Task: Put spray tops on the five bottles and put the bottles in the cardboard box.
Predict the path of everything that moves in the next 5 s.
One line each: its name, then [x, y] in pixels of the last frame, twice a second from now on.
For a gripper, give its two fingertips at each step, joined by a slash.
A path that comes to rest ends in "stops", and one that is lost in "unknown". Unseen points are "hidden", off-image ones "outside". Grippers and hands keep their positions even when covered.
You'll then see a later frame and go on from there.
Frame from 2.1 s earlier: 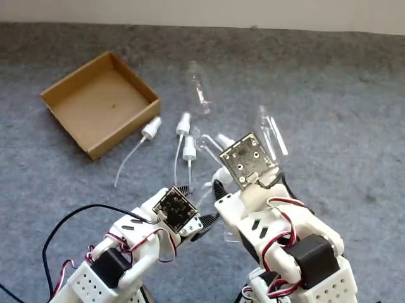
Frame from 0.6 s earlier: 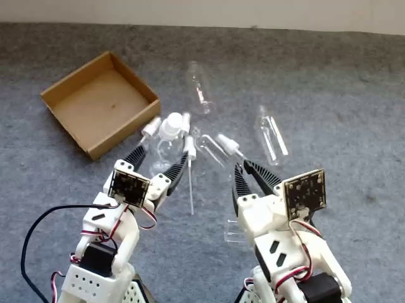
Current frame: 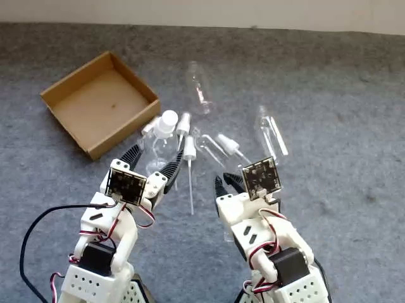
clear plastic bottle: [160, 152] [142, 145] [142, 145] [147, 144] [159, 143] [171, 142] [179, 147] [185, 154] [192, 161] [193, 174] [189, 137]
white spray top with tube: [165, 129] [142, 120] [142, 120] [141, 119] [140, 118] [138, 116] [147, 120] [159, 125] [170, 129] [163, 155] [144, 170]
clear plastic bottle: [216, 153] [216, 153] [216, 153] [216, 153] [216, 153] [216, 153] [216, 153] [216, 153] [216, 153] [216, 153] [229, 144]
white spray top with tube: [240, 154] [240, 154] [240, 154] [240, 154] [240, 154] [240, 154] [240, 154] [240, 154] [240, 154] [240, 154] [251, 146]
left gripper: [140, 143]/[184, 149] [119, 138]/[165, 137] [119, 138]/[164, 137] [123, 138]/[168, 136] [135, 138]/[180, 133] [148, 139]/[191, 129] [155, 144]/[198, 136] [162, 150]/[204, 145] [168, 156]/[210, 154] [167, 170]/[211, 170] [178, 178]/[207, 181]
right gripper: [217, 176]/[224, 173] [216, 170]/[223, 167] [215, 174]/[222, 171] [211, 179]/[218, 176] [202, 184]/[208, 180] [193, 188]/[199, 185] [190, 192]/[196, 189] [189, 195]/[194, 192] [187, 198]/[193, 194] [188, 198]/[194, 194] [189, 196]/[196, 191]

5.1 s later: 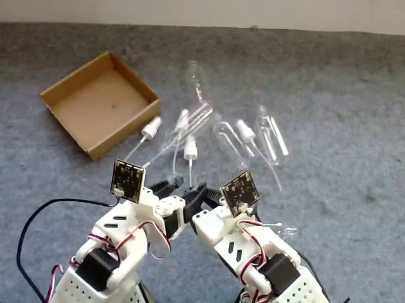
clear plastic bottle: [189, 127] [184, 131] [183, 132] [182, 133] [182, 133] hidden hidden hidden hidden hidden hidden
clear plastic bottle: [232, 141] [229, 144] [228, 145] [228, 145] [228, 145] [228, 145] [228, 145] [226, 146] [220, 154] [214, 162] [214, 160]
left gripper: [181, 179]/[206, 183] [132, 164]/[161, 155] [121, 169]/[153, 165] [138, 162]/[167, 165] [161, 149]/[185, 160] [196, 144]/[230, 156] [204, 136]/[261, 132] [198, 145]/[248, 123] [199, 151]/[233, 135] [199, 156]/[228, 152] [204, 151]/[233, 158]
right gripper: [190, 196]/[197, 191] [244, 167]/[251, 166] [271, 161]/[278, 161] [275, 160]/[282, 160] stops

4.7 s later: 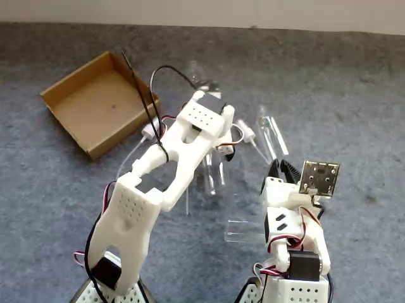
clear plastic bottle: [213, 165] [214, 157] [204, 162] [183, 175] [172, 168] [161, 162] [165, 164] [181, 172] [185, 174] [185, 174] [186, 170]
white spray top with tube: [254, 145] [254, 145] [254, 145] [254, 145] [254, 145] [254, 145] hidden hidden hidden hidden [251, 106]
left gripper: [200, 158]/[229, 160] [204, 144]/[234, 153] [192, 143]/[228, 156] [169, 157]/[209, 172] [156, 156]/[197, 167] [143, 155]/[185, 162] [148, 158]/[188, 164] [161, 166]/[200, 174] [165, 167]/[204, 175] [165, 167]/[204, 175] [166, 162]/[206, 171]
right gripper: [276, 159]/[283, 159] [276, 159]/[283, 159] [276, 159]/[284, 159] [273, 157]/[284, 155] [264, 150]/[283, 145] [254, 144]/[282, 136] [239, 130]/[268, 123] [231, 133]/[261, 124] [232, 138]/[257, 127] [237, 139]/[254, 130] [237, 112]/[252, 105]

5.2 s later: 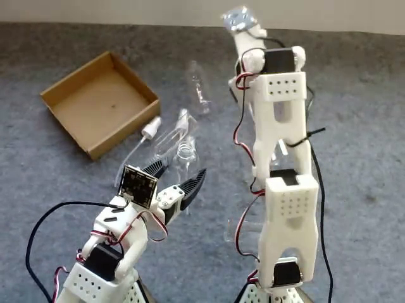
clear plastic bottle: [187, 168] [207, 196] [214, 202] [222, 208] [226, 211] [226, 211] [226, 211] [226, 212] [226, 212] [219, 201] [216, 196]
white spray top with tube: [251, 106] [252, 110] [256, 116] [261, 122] [265, 125] [268, 125] [257, 134] [249, 140] [241, 145] [236, 160] [233, 164]
left gripper: [166, 159]/[206, 168] [193, 181]/[231, 199] [200, 186]/[237, 207] [207, 192]/[243, 215] [211, 195]/[246, 220] [211, 195]/[246, 220] [211, 195]/[246, 220] [211, 195]/[246, 220] [211, 195]/[246, 219] [208, 183]/[241, 213] [206, 178]/[239, 208]
right gripper: [235, 95]/[252, 88] [235, 88]/[256, 82] [242, 101]/[264, 95] [248, 115]/[271, 107] [252, 122]/[277, 115] [255, 122]/[280, 116] [244, 132]/[269, 124] [236, 140]/[261, 131] [230, 147]/[252, 139] [226, 163]/[247, 154] [232, 166]/[254, 155]

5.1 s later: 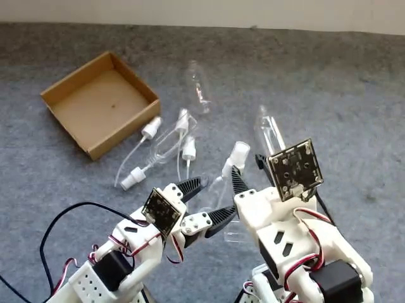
clear plastic bottle: [215, 195] [205, 184] [181, 155] [167, 145] [150, 136] [143, 133] [152, 136] [170, 142] [188, 148] [192, 149] [191, 149]
white spray top with tube: [233, 164] [218, 152] [182, 123] [161, 112] [139, 105] [132, 102] [143, 104] [162, 108] [182, 112] stops
left gripper: [205, 177]/[239, 207] [192, 168]/[229, 192] [160, 145]/[205, 153] [143, 134]/[192, 135] [125, 125]/[175, 122] [118, 121]/[166, 116] [127, 125]/[174, 119] [147, 133]/[191, 129] [166, 140]/[208, 139] [169, 141]/[211, 139] [168, 139]/[211, 137]
right gripper: [234, 165]/[256, 155] [229, 168]/[246, 158] [221, 169]/[228, 166] [210, 163]/[215, 160] [204, 164]/[209, 161] [194, 174]/[199, 172] [189, 181]/[193, 178] [187, 184]/[192, 180] [186, 186]/[191, 183] [190, 181]/[196, 178] [196, 174]/[202, 171]

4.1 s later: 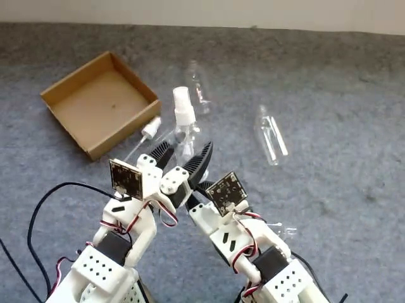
clear plastic bottle: [192, 150] [192, 149] [191, 149] [191, 149] [170, 144] [149, 132] [124, 94] [107, 67] [103, 59] [99, 62] [103, 62]
white spray top with tube: [185, 113] [182, 114] [179, 115] [177, 116] [155, 111] [133, 100] [109, 63] [94, 37] [90, 32] [84, 36] [88, 37]
left gripper: [170, 142]/[211, 141] [169, 140]/[211, 139] [168, 138]/[211, 137] [167, 136]/[211, 135] [147, 132]/[190, 134] [127, 121]/[166, 126] [104, 84]/[138, 86] [90, 58]/[119, 57] [87, 51]/[114, 48] [82, 53]/[109, 48] [85, 53]/[113, 49]
right gripper: [185, 187]/[190, 183] [191, 180]/[197, 176] [197, 173]/[203, 169] [202, 165]/[209, 162] [207, 160]/[212, 157] [210, 155]/[215, 153] stops

